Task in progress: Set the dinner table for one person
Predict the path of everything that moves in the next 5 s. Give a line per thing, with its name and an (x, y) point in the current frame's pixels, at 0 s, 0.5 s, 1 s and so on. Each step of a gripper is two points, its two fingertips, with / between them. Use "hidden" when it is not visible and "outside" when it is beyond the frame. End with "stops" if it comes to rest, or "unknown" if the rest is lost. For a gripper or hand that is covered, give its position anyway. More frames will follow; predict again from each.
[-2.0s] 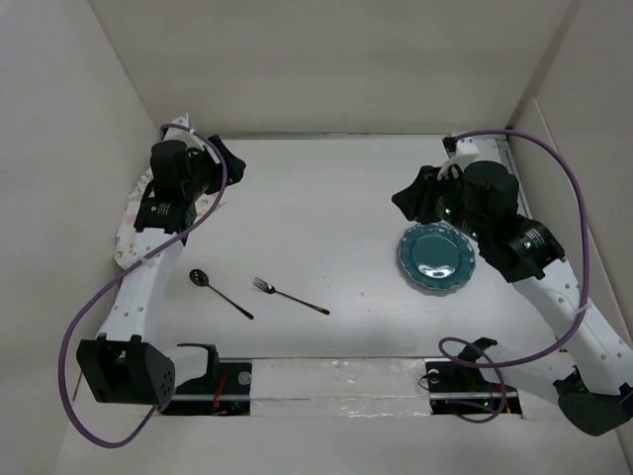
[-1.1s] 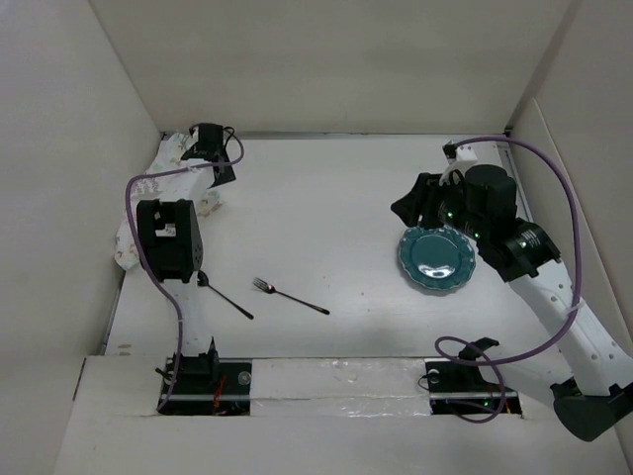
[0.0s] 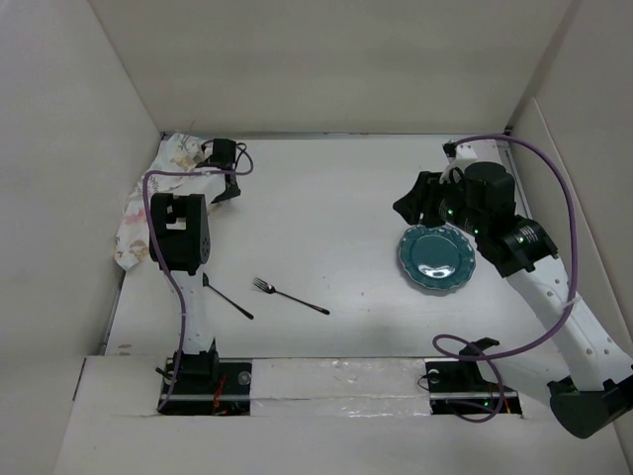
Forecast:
animal-print cloth placemat: (165, 201) (187, 199) (279, 198) (297, 226) (307, 242) (307, 242) (307, 242) (308, 240) (311, 238) stops
robot's left gripper: (218, 201)/(228, 198) (228, 201)/(230, 201) (332, 102)/(335, 102) (216, 111)/(218, 111) (227, 168)/(231, 160) (277, 152)/(282, 152) (284, 225)/(295, 226) (283, 231)/(294, 232) (306, 225)/(317, 228) (302, 232)/(311, 235) (302, 230)/(305, 230)
robot's right gripper: (394, 203)/(409, 202) (403, 201)/(419, 200) (401, 196)/(410, 196) (399, 191)/(399, 191) (374, 222)/(390, 225) (345, 250)/(356, 249) (348, 256)/(353, 255) (351, 227)/(351, 227) (376, 164)/(390, 173) (390, 216)/(396, 218) (396, 281)/(408, 285)

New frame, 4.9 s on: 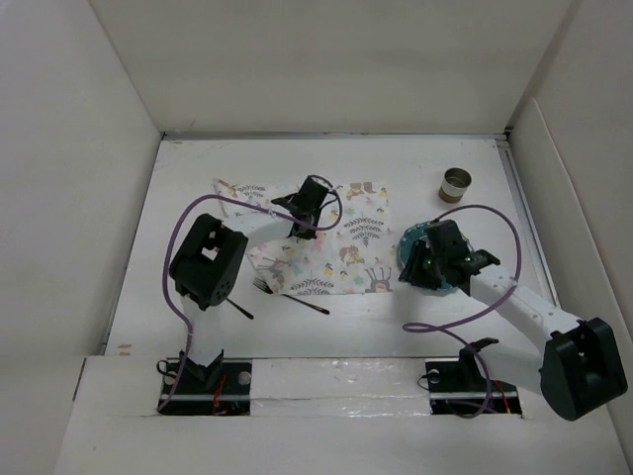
animal-print cloth placemat: (313, 237) (313, 237) (313, 236) (316, 179) (316, 150) (315, 137) (316, 207) (316, 212) (316, 216) stops
robot's left gripper: (303, 232)/(306, 232) (282, 208)/(285, 208) (260, 195)/(263, 195) (178, 95)/(182, 93) (210, 78)/(213, 76) (205, 127)/(207, 126) (231, 227)/(233, 225) (223, 242)/(225, 240) (218, 251)/(221, 249) (212, 231)/(224, 221) (292, 201)/(305, 198)
robot's right gripper: (399, 279)/(409, 282) (389, 285)/(398, 288) (390, 272)/(390, 272) (447, 137)/(447, 137) (422, 98)/(422, 98) (418, 128)/(418, 128) (400, 230)/(400, 230) (405, 250)/(405, 250) (403, 254)/(403, 254) (437, 230)/(454, 240) (461, 272)/(472, 291)

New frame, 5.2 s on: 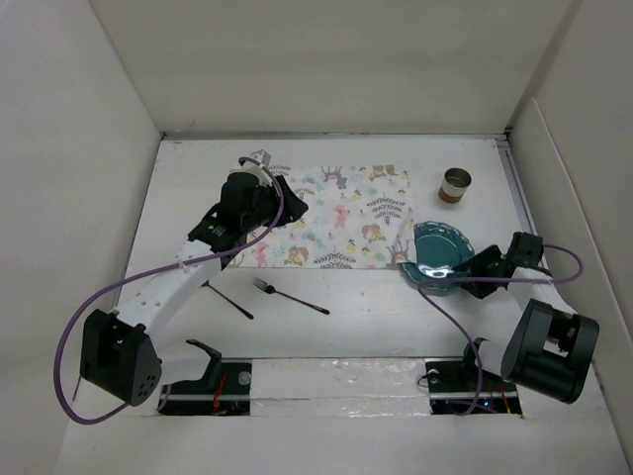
teal plate: (436, 256) (453, 253) (449, 235) (417, 211) (339, 195) (311, 199) (311, 218) stops
white and brown cup: (455, 185) (455, 185) (455, 185) (455, 185) hidden (455, 185) (455, 185) (455, 185) (455, 185) (456, 186) (440, 168)
robot's left gripper: (293, 208)/(306, 205) (292, 207)/(304, 205) (292, 192)/(306, 190) (282, 179)/(297, 176) (271, 170)/(288, 167) (264, 176)/(281, 173) (262, 179)/(280, 176) (270, 182)/(275, 182) (269, 194)/(280, 193) (268, 203)/(279, 202) (268, 204)/(280, 204)
robot's right gripper: (455, 269)/(462, 284) (471, 273)/(472, 278) (496, 230)/(496, 230) (452, 209)/(452, 209) (354, 187)/(354, 187) (338, 191)/(338, 191) (340, 212)/(345, 217) (377, 196)/(377, 196) (477, 178)/(489, 186) (474, 188)/(474, 188) (466, 168)/(466, 168)

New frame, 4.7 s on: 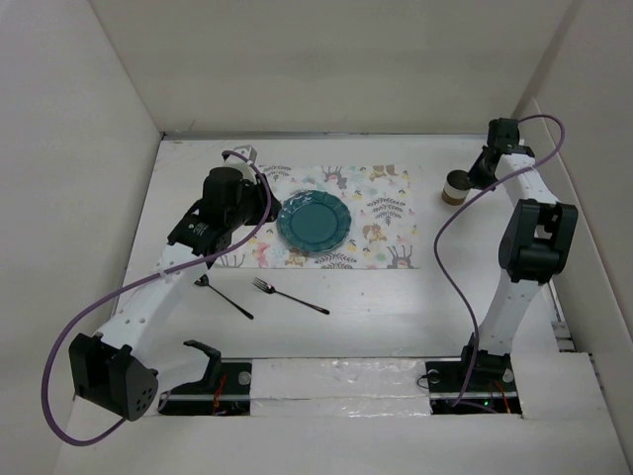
white and brown cup: (456, 187) (426, 152) (404, 165) (390, 174) stops
dark metal fork: (290, 296) (290, 296) (290, 296) (290, 296) (290, 296) (290, 296) (291, 297) (262, 232) (257, 224) (259, 230) (259, 230)
robot's left gripper: (268, 204)/(280, 204) (268, 204)/(280, 204) (268, 205)/(280, 204) (266, 204)/(278, 203) (257, 175)/(260, 175) (231, 148)/(245, 144) (216, 144)/(231, 139) (224, 159)/(239, 155) (246, 186)/(260, 184) (246, 190)/(260, 188) (233, 167)/(244, 165)
robot's right gripper: (474, 186)/(474, 186) (442, 149)/(442, 149) (406, 167)/(406, 167) (395, 164)/(409, 171) (340, 216)/(340, 216) (291, 299)/(302, 287) (285, 289)/(285, 289) (246, 213)/(246, 213) (263, 222)/(263, 222) (260, 221)/(260, 221) (256, 209)/(256, 209)

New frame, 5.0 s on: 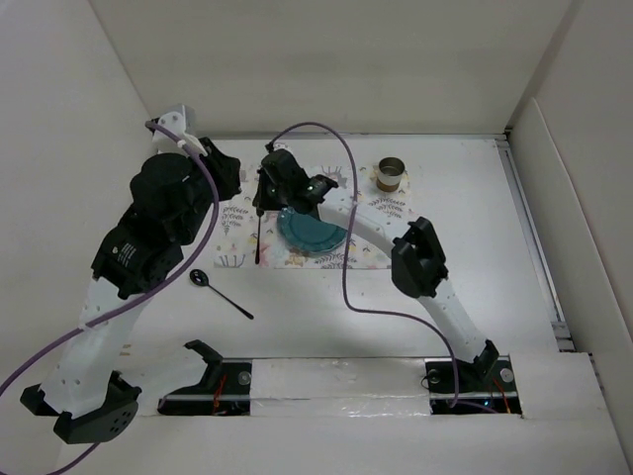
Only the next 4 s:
dark metal spoon: (220, 293) (220, 293) (220, 293) (219, 294) (239, 292) (359, 209) (375, 214) (372, 224) (371, 228)
robot's left gripper: (232, 160)/(238, 159) (230, 155)/(240, 153) (231, 161)/(242, 159) (232, 162)/(243, 160) (227, 156)/(241, 153) (263, 145)/(282, 143) (281, 170)/(299, 168) (280, 179)/(298, 177) (275, 178)/(300, 175)
robot's right gripper: (253, 206)/(253, 206) (200, 304)/(212, 293) (214, 296)/(222, 288) (216, 297)/(222, 291) (238, 287)/(238, 287) (359, 204)/(359, 204) (376, 212)/(376, 212) (372, 221)/(372, 221) (369, 208)/(381, 209)

